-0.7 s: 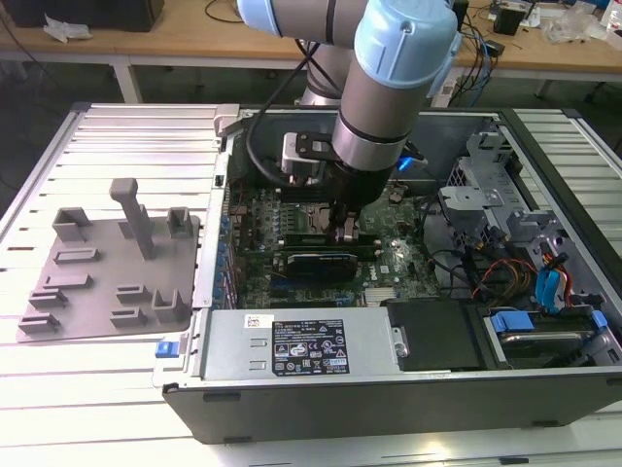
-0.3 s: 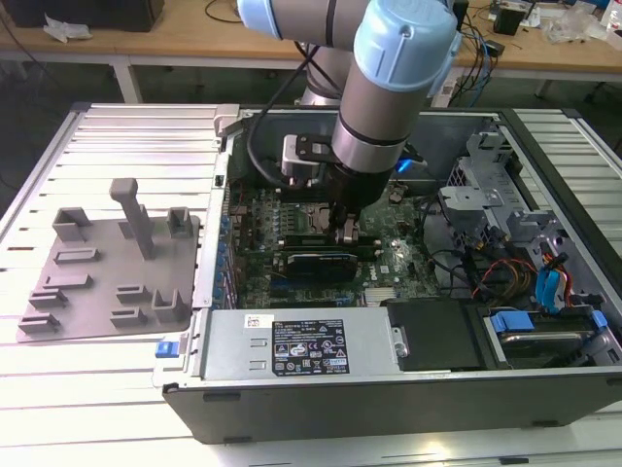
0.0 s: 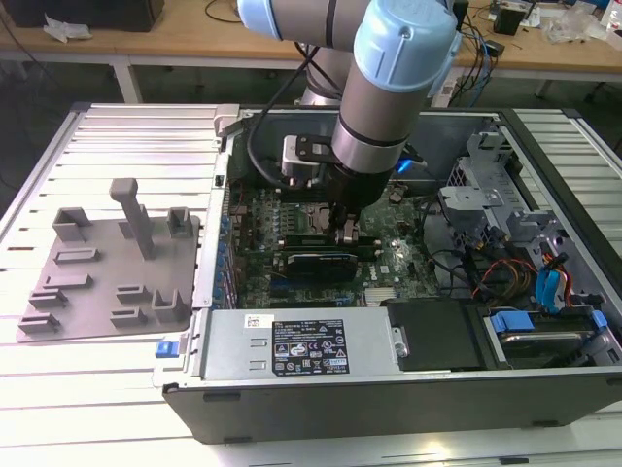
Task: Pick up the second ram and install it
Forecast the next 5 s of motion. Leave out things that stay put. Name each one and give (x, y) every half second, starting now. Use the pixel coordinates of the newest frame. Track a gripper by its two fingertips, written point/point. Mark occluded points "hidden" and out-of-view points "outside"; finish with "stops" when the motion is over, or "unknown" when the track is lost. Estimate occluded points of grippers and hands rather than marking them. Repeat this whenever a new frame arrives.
gripper: (329, 249)/(329, 249) (329, 246)/(329, 251) (332, 225)/(332, 230) (333, 218)/(333, 218) (333, 218)/(333, 218) (345, 219)/(345, 219) (367, 224)/(367, 224) (371, 231)/(371, 231) (369, 238)/(369, 238) (367, 243)/(367, 243) (362, 239)/(362, 239)

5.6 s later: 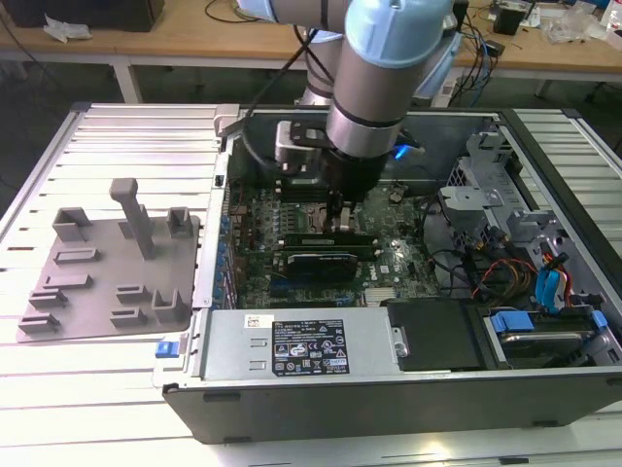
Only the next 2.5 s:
gripper: (328, 240)/(328, 240) (304, 241)/(304, 241) (300, 243)/(300, 243) (301, 241)/(301, 241) (324, 239)/(324, 239) (327, 223)/(327, 223)

